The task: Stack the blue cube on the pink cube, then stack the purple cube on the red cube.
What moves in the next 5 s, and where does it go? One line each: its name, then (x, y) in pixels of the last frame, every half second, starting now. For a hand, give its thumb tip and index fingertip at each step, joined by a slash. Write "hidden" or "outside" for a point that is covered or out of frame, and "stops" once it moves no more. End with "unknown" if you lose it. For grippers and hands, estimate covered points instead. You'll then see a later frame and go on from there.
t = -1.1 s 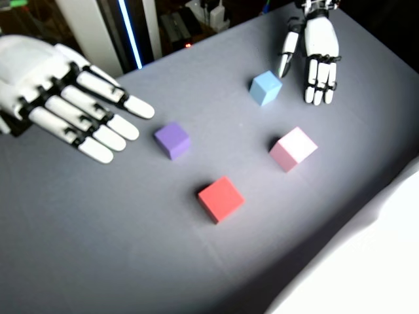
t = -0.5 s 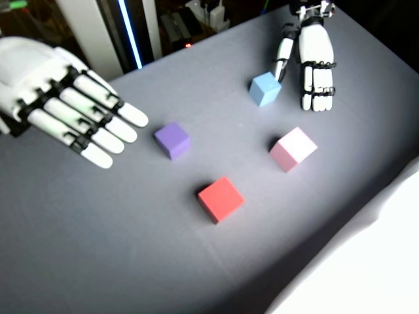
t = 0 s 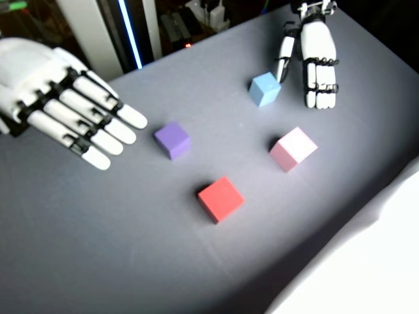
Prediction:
light blue cube: (265, 90) (265, 90) (264, 89) (264, 89) (274, 93) (297, 109) (304, 129) (307, 138) stops
left robot hand: (120, 101)/(144, 124) (121, 103)/(147, 123) (122, 107)/(149, 125) (123, 108)/(150, 126) (123, 109)/(150, 127) (124, 111)/(151, 130) (125, 113)/(152, 133) (126, 113)/(153, 133) (126, 113)/(153, 133) (126, 113)/(153, 133) (136, 112)/(163, 126)
right robot hand: (279, 82)/(310, 106) (267, 58)/(300, 79) (247, 65)/(268, 94) (252, 79)/(262, 104) (263, 86)/(271, 103) (285, 103)/(296, 120) (289, 124)/(302, 144) (289, 133)/(304, 155) (292, 118)/(328, 141) (294, 102)/(352, 128) (295, 73)/(355, 87)

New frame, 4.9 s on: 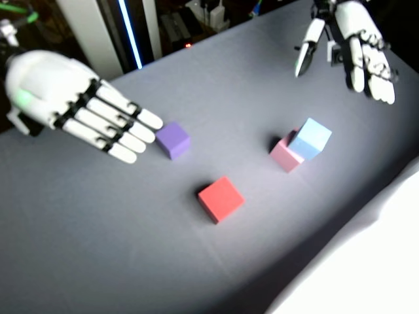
purple cube: (172, 140) hidden hidden hidden (199, 147) (218, 166) hidden hidden hidden hidden (234, 193)
left robot hand: (134, 110)/(160, 125) (145, 118)/(171, 131) (157, 126)/(182, 138) (171, 133)/(198, 142) (190, 139)/(222, 145) (215, 162)/(249, 171) (228, 176)/(262, 190) (227, 181)/(259, 196) (222, 179)/(260, 201) (219, 166)/(273, 198) (210, 144)/(260, 179)
right robot hand: (297, 75)/(359, 90) (288, 63)/(338, 78) (279, 51)/(317, 67) (273, 44)/(304, 61) (272, 44)/(302, 62) (273, 48)/(301, 65) (271, 50)/(297, 68) (270, 49)/(297, 68) (269, 49)/(296, 68) (269, 50)/(296, 69) (272, 50)/(301, 66)

